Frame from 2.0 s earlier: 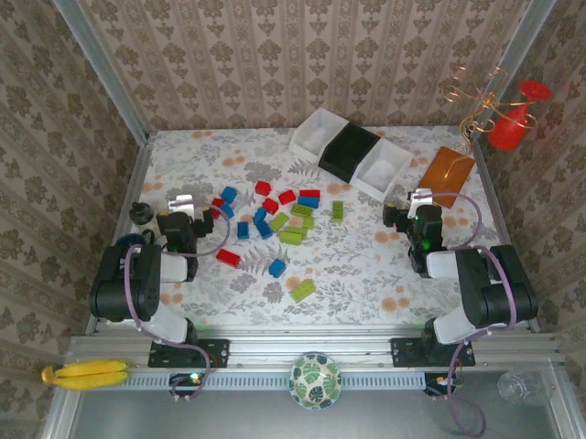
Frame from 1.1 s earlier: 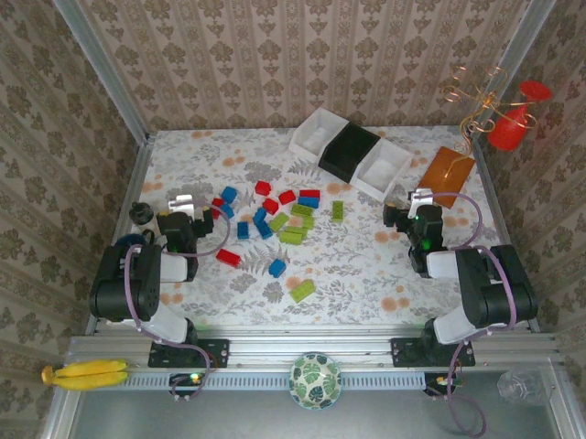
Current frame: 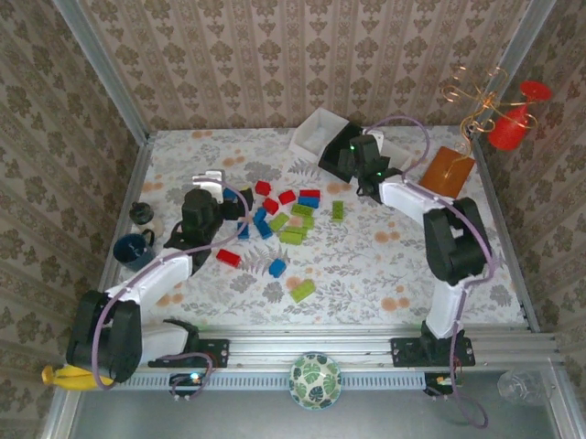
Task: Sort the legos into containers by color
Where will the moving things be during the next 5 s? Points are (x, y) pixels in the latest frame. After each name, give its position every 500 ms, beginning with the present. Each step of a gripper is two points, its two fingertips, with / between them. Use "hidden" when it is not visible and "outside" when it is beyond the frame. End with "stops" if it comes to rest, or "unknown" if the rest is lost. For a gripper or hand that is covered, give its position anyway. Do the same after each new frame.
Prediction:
white and black three-bin tray: (350, 154) (348, 157) (330, 162) stops
green lego brick: (337, 210) (337, 210) (337, 210) (337, 210) (337, 210) (347, 189) (356, 167) (359, 163) stops
robot's left gripper: (213, 187)/(245, 188) (217, 187)/(249, 188) (218, 200)/(249, 201) (201, 219)/(232, 214) (222, 215)/(253, 214) (225, 213)/(255, 213) (226, 209)/(256, 209) (230, 209)/(261, 210) (228, 220)/(258, 221) (212, 227)/(242, 224) (209, 229)/(239, 225)
robot's right gripper: (350, 156)/(377, 161) (360, 160)/(371, 163) (345, 166)/(355, 166) (339, 168)/(362, 165) (332, 215)/(357, 213) (335, 213)/(346, 212) (354, 172)/(363, 173) (356, 149)/(374, 153) (309, 233)/(332, 225) (280, 247)/(305, 243) (276, 239)/(301, 237)

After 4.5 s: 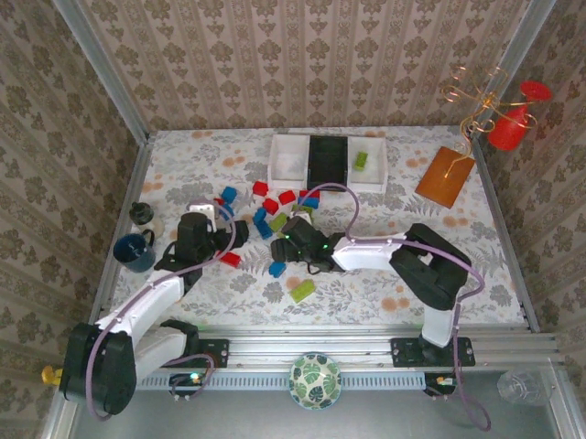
green lego brick: hidden hidden hidden hidden hidden (364, 166) (366, 170) (368, 175) (369, 178) hidden hidden
robot's left gripper: (212, 227)/(242, 224) (209, 229)/(239, 225) (206, 230)/(236, 225) (207, 229)/(236, 225) (232, 219)/(261, 218) (236, 214)/(266, 215) (231, 224)/(261, 225) (216, 230)/(245, 228) (217, 234)/(245, 232) (219, 232)/(247, 229) (239, 223)/(267, 224)
robot's right gripper: (279, 247)/(304, 243) (276, 239)/(301, 237) (276, 234)/(299, 232) (288, 232)/(307, 230) (354, 162)/(373, 168) (365, 146)/(387, 154) (320, 224)/(346, 218) (290, 294)/(315, 272) (294, 295)/(315, 279) (307, 262)/(326, 252) (348, 176)/(367, 177)

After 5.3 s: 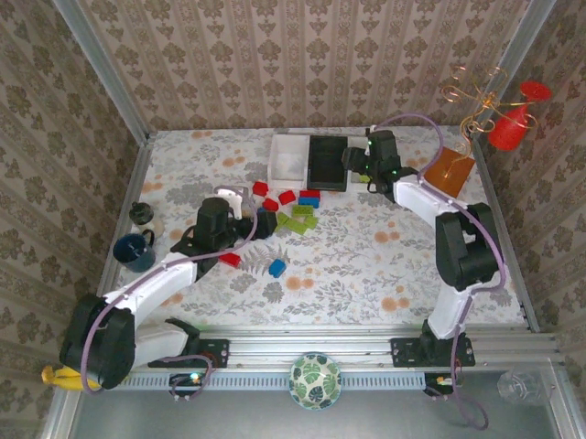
robot's left gripper: (246, 212)/(273, 214) (248, 210)/(276, 212) (242, 215)/(270, 217) (218, 223)/(248, 222) (219, 230)/(250, 231) (225, 236)/(251, 237) (233, 233)/(254, 234) (241, 228)/(251, 229) (261, 182)/(270, 183) (279, 151)/(292, 153) (268, 177)/(288, 181)
robot's right gripper: (349, 154)/(367, 157) (357, 145)/(376, 148) (357, 147)/(383, 150) (319, 182)/(346, 173) (309, 223)/(332, 211) (315, 224)/(339, 211) (315, 224)/(339, 212) (315, 223)/(340, 211) (330, 217)/(358, 208) (339, 214)/(368, 208) (340, 213)/(371, 207)

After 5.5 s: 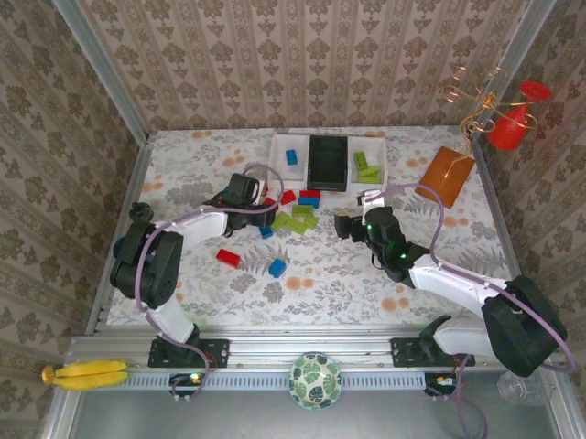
robot's left gripper: (253, 210)/(270, 213) (251, 215)/(261, 216) (251, 210)/(257, 211) (288, 171)/(295, 172) (303, 155)/(310, 156) (284, 147)/(297, 150) (264, 149)/(286, 154) (233, 185)/(257, 188) (220, 197)/(242, 197) (216, 209)/(236, 207) (222, 213)/(237, 211)
robot's right gripper: (342, 214)/(372, 209) (342, 215)/(372, 210) (342, 216)/(372, 210) (341, 215)/(372, 210) (343, 213)/(373, 208) (342, 215)/(372, 210) (337, 216)/(367, 209) (333, 219)/(363, 211) stops

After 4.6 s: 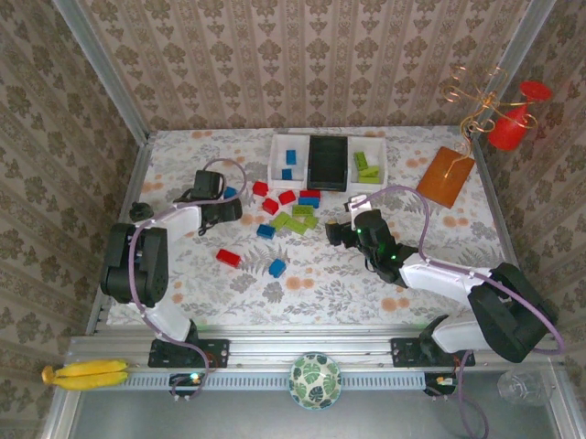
robot's left gripper: (216, 211)/(236, 209) (223, 211)/(238, 209) (233, 205)/(242, 205) (267, 158)/(277, 159) (275, 144)/(293, 148) (210, 179)/(234, 178) (219, 181)/(241, 182) (225, 194)/(237, 195) (231, 182)/(241, 183) (283, 152)/(291, 155) (284, 149)/(301, 153)

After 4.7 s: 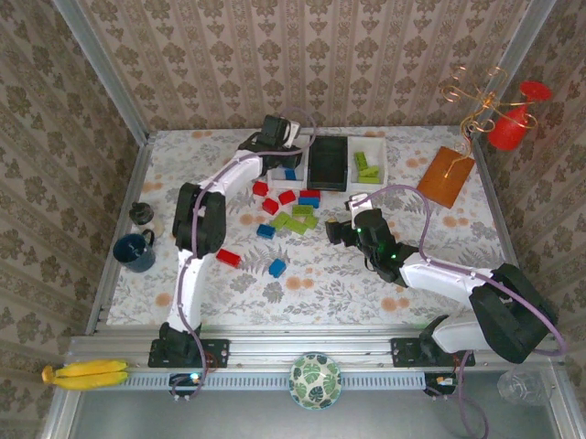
blue lego brick: (266, 231) (266, 231) (266, 231) hidden hidden hidden hidden hidden (297, 163) stops
robot's left gripper: (287, 153)/(297, 155) (278, 155)/(296, 160) (254, 209)/(279, 216) (258, 229)/(279, 236) (259, 227)/(272, 232) (254, 212)/(267, 215) (280, 162)/(293, 165) (271, 143)/(295, 147) (232, 203)/(258, 207) (217, 250)/(247, 251) (229, 258)/(252, 260)

